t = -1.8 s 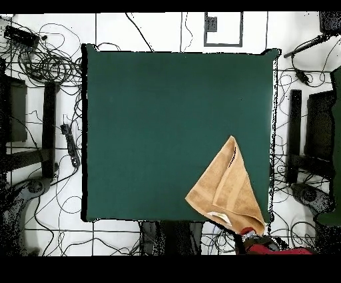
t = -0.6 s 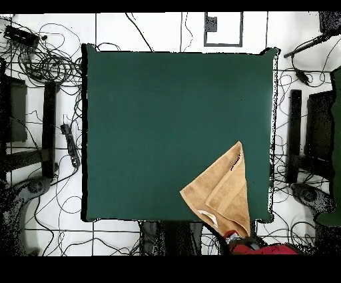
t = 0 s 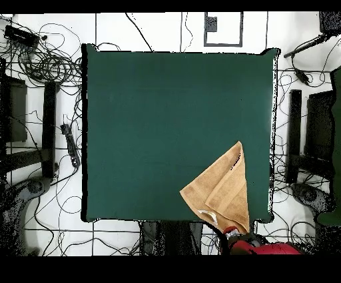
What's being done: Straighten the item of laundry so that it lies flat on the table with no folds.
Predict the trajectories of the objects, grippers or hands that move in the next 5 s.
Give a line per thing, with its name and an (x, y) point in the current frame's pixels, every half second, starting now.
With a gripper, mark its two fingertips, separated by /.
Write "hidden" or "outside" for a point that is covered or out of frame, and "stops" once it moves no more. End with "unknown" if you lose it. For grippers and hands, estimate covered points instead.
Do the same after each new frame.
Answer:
tan towel: (221, 193) (221, 192) (221, 192) (221, 192) (221, 192) (221, 192) (220, 191) (220, 191) (219, 190) (212, 185) (200, 176)
gripper: (229, 233)/(229, 233) (229, 231)/(229, 231) (230, 229)/(230, 229) (230, 229)/(230, 229) (229, 229)/(229, 229) (227, 230)/(227, 230) (223, 230)/(223, 230) (221, 229)/(221, 229) (221, 228)/(221, 228) (207, 220)/(207, 220) (177, 205)/(177, 205)

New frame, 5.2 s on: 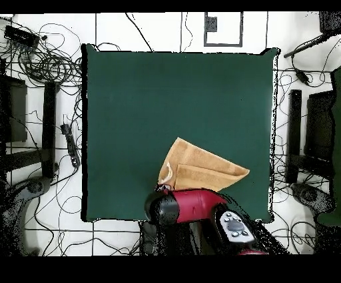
tan towel: (195, 173) (187, 168) (182, 168) (175, 168) (172, 169) stops
gripper: (163, 197)/(163, 197) (149, 187)/(149, 187) (143, 184)/(143, 184) (134, 180)/(134, 180) (130, 176)/(130, 176) (130, 175)/(130, 175) stops

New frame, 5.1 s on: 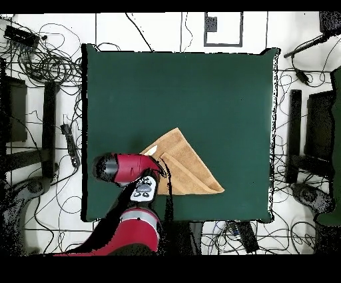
tan towel: (172, 169) (172, 169) (172, 169) (172, 167) (172, 164) (172, 154) (170, 141) (168, 133) stops
gripper: (130, 173)/(130, 173) (130, 172)/(130, 172) (129, 171)/(129, 171) (129, 169)/(129, 169) (131, 160)/(131, 160) (136, 136)/(136, 136) (140, 113)/(140, 113) (140, 107)/(140, 107) stops

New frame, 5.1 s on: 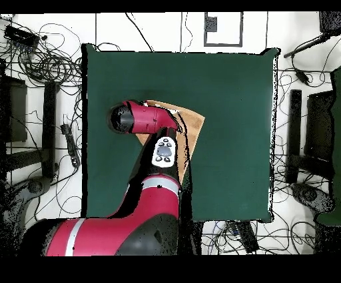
tan towel: (168, 132) (168, 132) (167, 131) (164, 130) (162, 129) stops
gripper: (141, 105)/(141, 105) (141, 104)/(141, 104) (140, 105)/(140, 105) (138, 104)/(138, 104) (131, 103)/(131, 103) (131, 103)/(131, 103) (131, 103)/(131, 103) (130, 103)/(130, 103) stops

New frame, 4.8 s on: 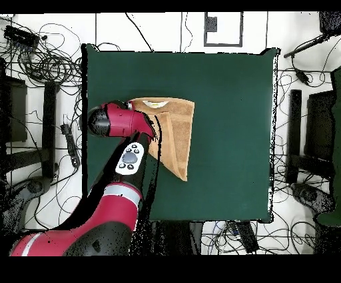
gripper: (129, 103)/(129, 103) (125, 104)/(135, 103) (125, 104)/(135, 103) (123, 109)/(133, 108) (115, 123)/(126, 123) (117, 119)/(130, 120) (135, 121)/(147, 123) (147, 129)/(158, 131) (153, 133)/(164, 134) (155, 138)/(166, 139) (160, 140)/(170, 142)

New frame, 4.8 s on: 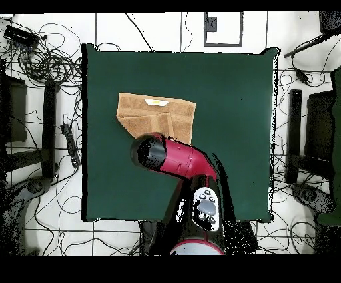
gripper: (157, 140)/(168, 141) (161, 140)/(172, 142) (165, 140)/(175, 141) (167, 138)/(177, 139) (164, 138)/(174, 139) (163, 137)/(174, 138) (164, 133)/(175, 134) (166, 121)/(176, 122) (166, 118)/(176, 118) (164, 115)/(174, 116) (164, 109)/(174, 110)

